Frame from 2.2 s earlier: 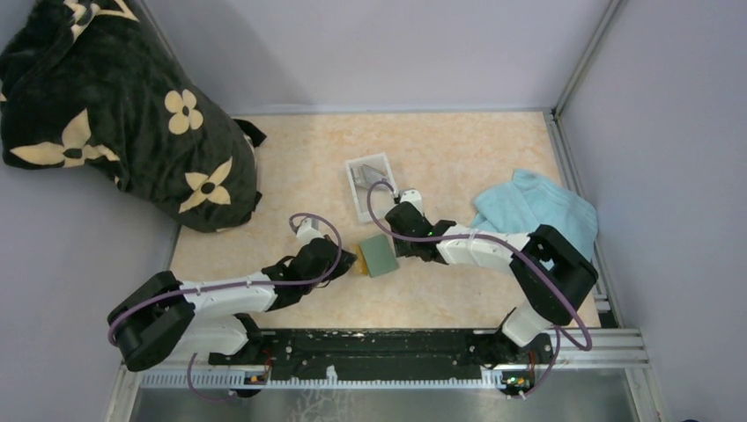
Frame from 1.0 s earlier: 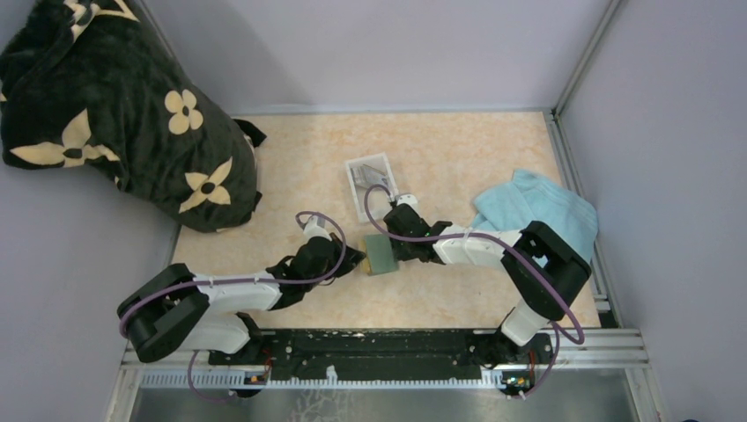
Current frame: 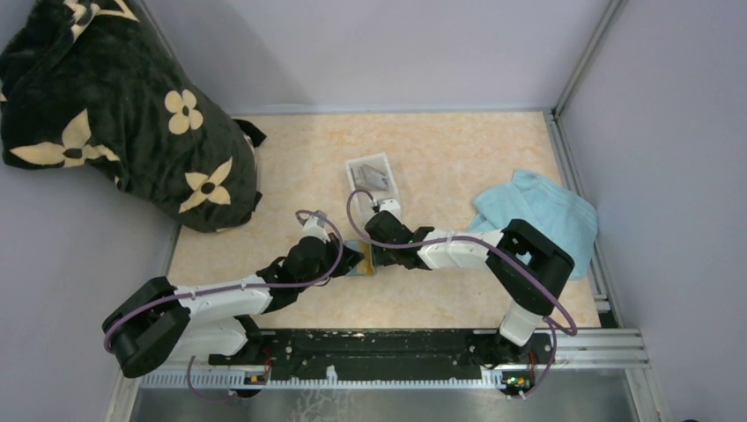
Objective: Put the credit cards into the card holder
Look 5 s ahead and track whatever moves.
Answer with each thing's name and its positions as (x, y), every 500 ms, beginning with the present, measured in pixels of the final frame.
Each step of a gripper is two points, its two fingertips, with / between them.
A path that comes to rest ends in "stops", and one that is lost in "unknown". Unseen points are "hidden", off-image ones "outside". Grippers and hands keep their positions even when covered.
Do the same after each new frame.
green card holder with blue lining: (361, 258) (367, 261) (372, 262) (380, 262) (388, 262) stops
gold credit card: (366, 258) (374, 261) (379, 263) (388, 264) stops
robot's left gripper: (364, 255)/(364, 255) (371, 257)/(371, 257) (379, 261)/(379, 261) (391, 261)/(391, 261) stops
robot's right gripper: (376, 256)/(386, 254) (384, 263)/(396, 261) (390, 262)/(404, 261) (405, 263)/(420, 262) (416, 246)/(434, 247) (400, 230)/(420, 234) (392, 242)/(411, 246) (394, 251)/(412, 254) (398, 249)/(404, 250) stops

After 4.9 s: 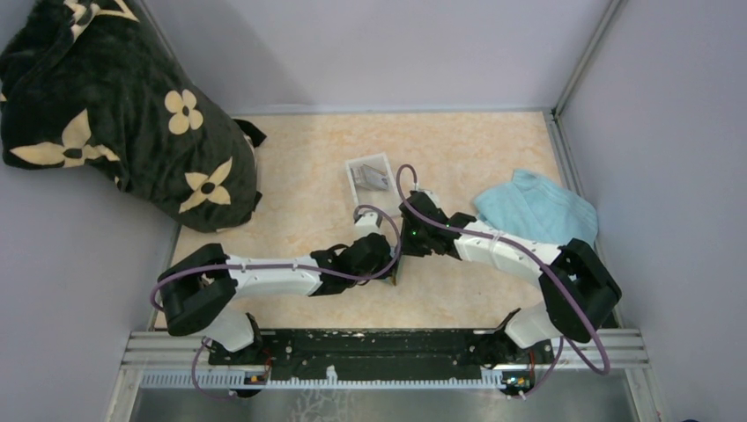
green card holder with blue lining: (386, 263) (391, 266) (390, 266) (376, 262) stops
gold credit card: (394, 268) (381, 262) (368, 260) (356, 261) (358, 262) (366, 262) stops
robot's left gripper: (393, 261)/(393, 261) (387, 263)/(387, 263) (359, 253)/(359, 253) (346, 254)/(346, 254) (359, 255)/(359, 255) stops
robot's right gripper: (400, 249)/(403, 250) (405, 250)/(407, 250) (410, 256)/(410, 256) (387, 247)/(387, 247) stops

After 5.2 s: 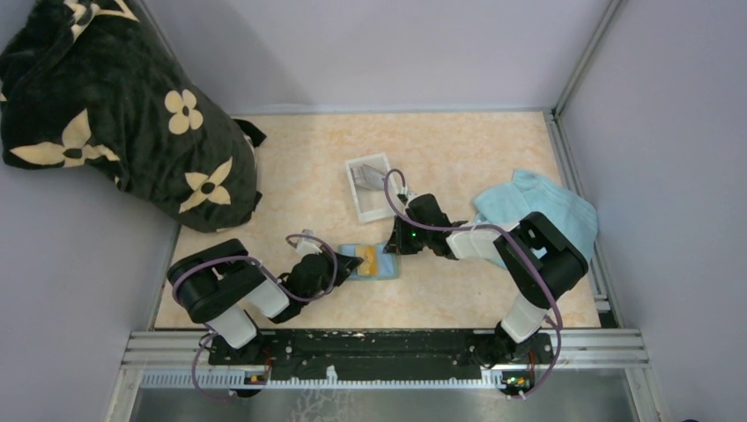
gold credit card: (366, 260) (368, 261) (368, 265) (369, 266) (369, 266) (371, 267) (373, 267) (376, 267) stops
robot's left gripper: (363, 260)/(363, 260) (365, 260)/(365, 260) (363, 264)/(363, 264) (366, 265)/(366, 265) (364, 268)/(364, 268) (369, 268)/(369, 268) (371, 268)/(371, 268) (371, 268)/(371, 268) (372, 267)/(372, 267) stops
robot's right gripper: (387, 251)/(387, 251) (387, 251)/(387, 251) (386, 251)/(387, 251) (387, 252)/(387, 252) (387, 253)/(388, 253) (388, 253)/(388, 253) (388, 251)/(393, 251) (398, 249)/(408, 248) stops

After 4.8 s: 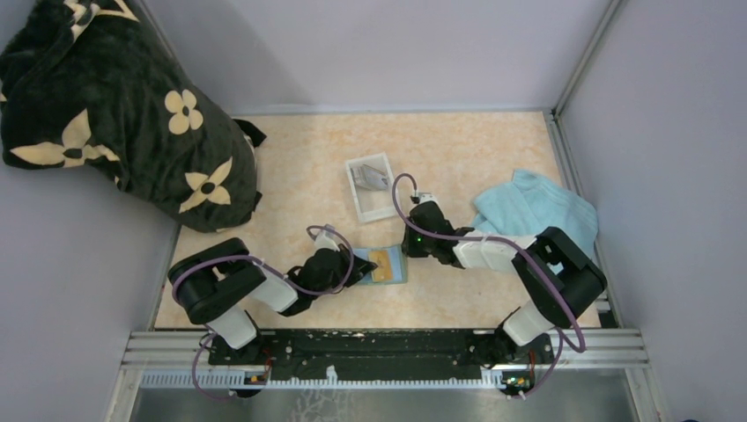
robot's right gripper: (402, 250)/(404, 250) (402, 249)/(406, 249) (416, 256)/(422, 256) (412, 263)/(418, 263) (411, 267)/(417, 266) (413, 270)/(418, 270) (410, 265)/(415, 265) (408, 266)/(412, 266) (407, 266)/(408, 265) stops

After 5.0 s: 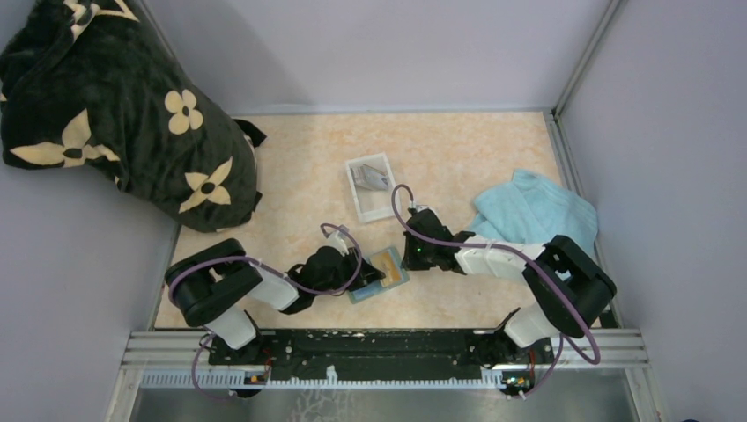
robot's left gripper: (382, 276)/(384, 275) (375, 276)/(385, 272) (367, 275)/(378, 271) (359, 275)/(372, 271) (360, 274)/(360, 274) (364, 271)/(364, 271) (367, 270)/(367, 270) (351, 261)/(352, 261) (323, 256)/(350, 250) (314, 258)/(334, 253) (317, 258)/(347, 252)
robot's right gripper: (402, 265)/(403, 265) (399, 265)/(399, 265) (394, 265)/(395, 265) (393, 265)/(393, 265) (392, 265)/(392, 265) (392, 264)/(392, 264) (392, 264)/(392, 264) (393, 261)/(398, 260) (382, 219)/(401, 214) (369, 175)/(377, 171) (360, 182)/(373, 176)

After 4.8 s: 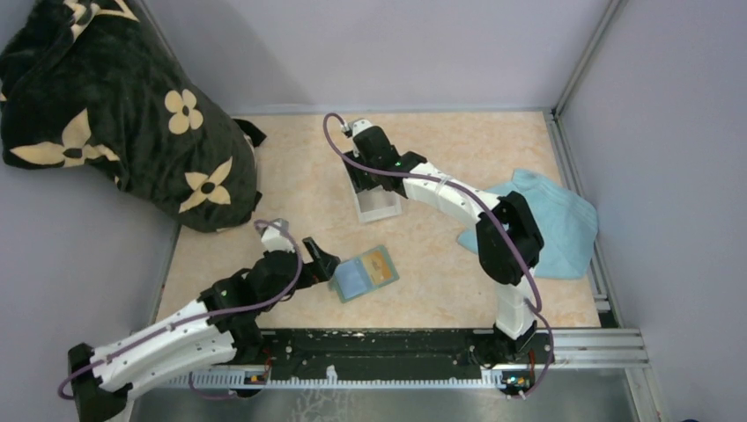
robot's left gripper: (312, 266)/(338, 259) (310, 248)/(340, 240) (312, 246)/(341, 238) (313, 243)/(341, 235) (313, 241)/(341, 233) (318, 234)/(345, 225) (317, 231)/(344, 222) (317, 229)/(344, 219) (316, 226)/(342, 216) (318, 217)/(344, 206) (336, 215)/(358, 202)
robot's right gripper: (355, 182)/(369, 175) (359, 180)/(372, 174) (362, 171)/(375, 167) (359, 176)/(369, 174) (358, 177)/(364, 176) (358, 176)/(362, 176) (359, 177)/(362, 177) (363, 176)/(365, 176) (377, 171)/(378, 171) (384, 160)/(384, 160) (388, 189)/(389, 189)

